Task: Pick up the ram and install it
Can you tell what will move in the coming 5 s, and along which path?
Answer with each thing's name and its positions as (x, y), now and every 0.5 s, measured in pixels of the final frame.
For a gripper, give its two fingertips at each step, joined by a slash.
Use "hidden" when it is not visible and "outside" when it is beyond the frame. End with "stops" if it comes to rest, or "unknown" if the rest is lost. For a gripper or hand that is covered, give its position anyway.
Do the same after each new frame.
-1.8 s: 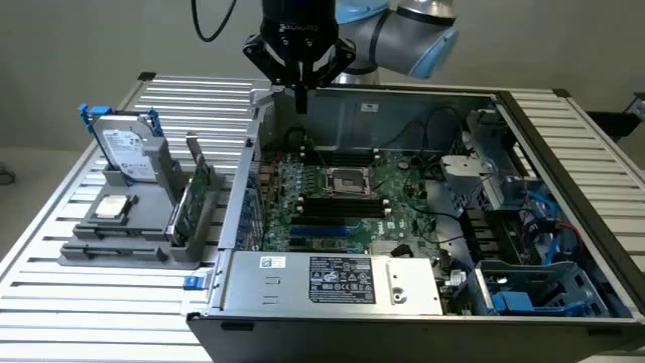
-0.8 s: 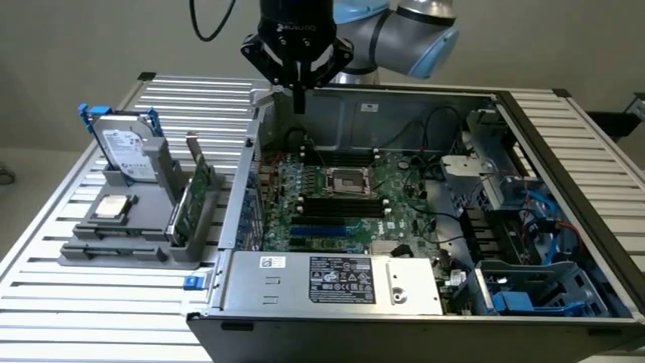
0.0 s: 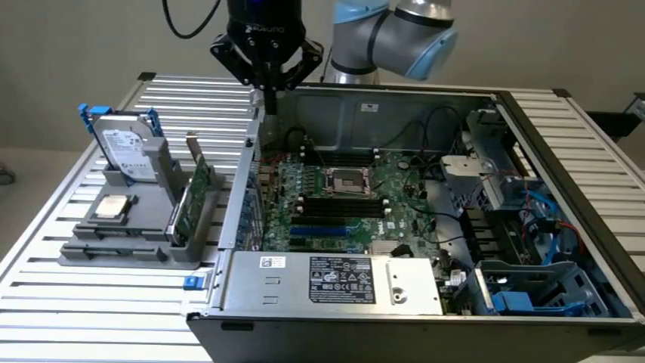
gripper: (271, 110)/(271, 110) (254, 112)/(253, 112) (237, 113)/(236, 113) (220, 115)/(219, 115) (202, 119)/(201, 119) (184, 124)/(183, 124) (168, 130)/(168, 130) (153, 136)/(153, 136) (139, 142)/(138, 142) (125, 148)/(124, 148) (112, 154)/(111, 154)

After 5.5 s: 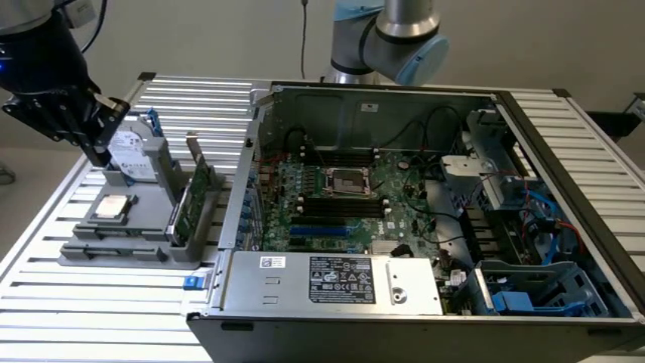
gripper: (103, 162)/(103, 162) (98, 172)/(98, 172) (97, 173)/(97, 173) (97, 173)/(96, 173) (97, 173)/(97, 173) (97, 175)/(97, 175) stops

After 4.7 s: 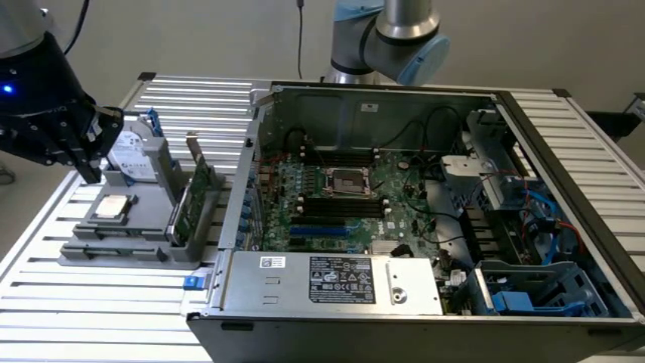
gripper: (95, 177)/(94, 177) (95, 178)/(94, 178) (95, 179)/(94, 179) (95, 180)/(94, 181) (95, 182)/(95, 182) (96, 183)/(95, 184) (96, 185)/(95, 185) (96, 186)/(95, 187) stops

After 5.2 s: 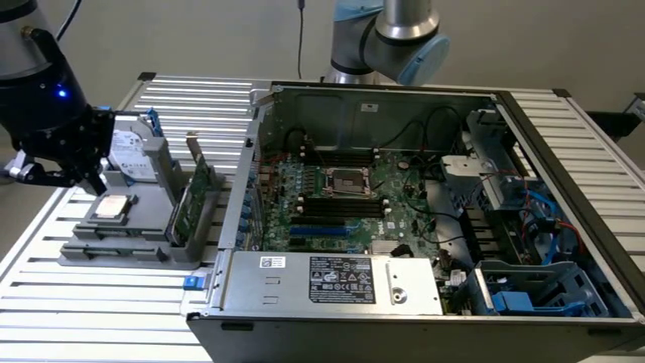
gripper: (97, 191)/(96, 191) (97, 192)/(96, 192) (97, 193)/(97, 193) (97, 194)/(97, 194) (97, 192)/(93, 199) (97, 193)/(88, 208) (95, 198)/(85, 214) (93, 202)/(83, 219) (95, 207)/(86, 223) (97, 212)/(89, 228) (100, 217)/(91, 233)

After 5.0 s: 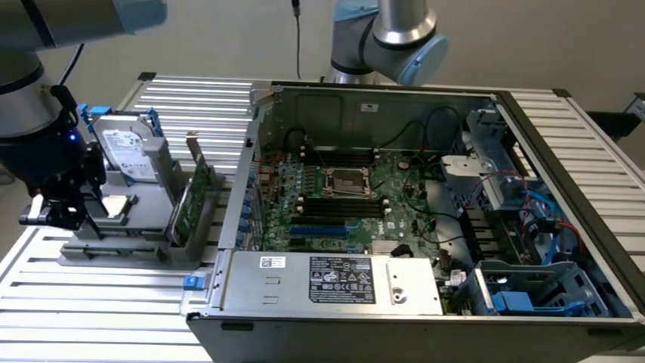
gripper: (100, 217)/(91, 233) (101, 222)/(93, 238) (102, 230)/(94, 246) (105, 233)/(98, 250) (108, 236)/(101, 252) (108, 237)/(102, 253) (111, 239)/(104, 256) (113, 241)/(106, 257) stops

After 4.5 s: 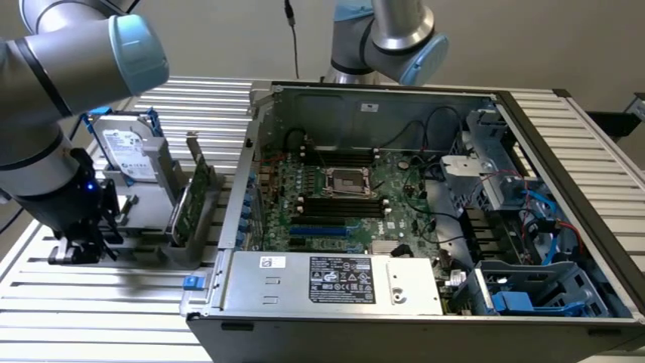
green RAM stick: (113, 251) (113, 251) (113, 251) (113, 252) (113, 252) (113, 252) (113, 252) (113, 252) (111, 250) (109, 246) (106, 240)
gripper: (115, 244)/(108, 260) (115, 245)/(109, 261) (115, 245)/(110, 260) (114, 251)/(112, 255) (113, 252)/(112, 254) (113, 251)/(112, 254) (114, 251)/(113, 254) (114, 251)/(112, 254) (112, 249)/(111, 251) (109, 244)/(108, 247) (105, 238)/(104, 241)

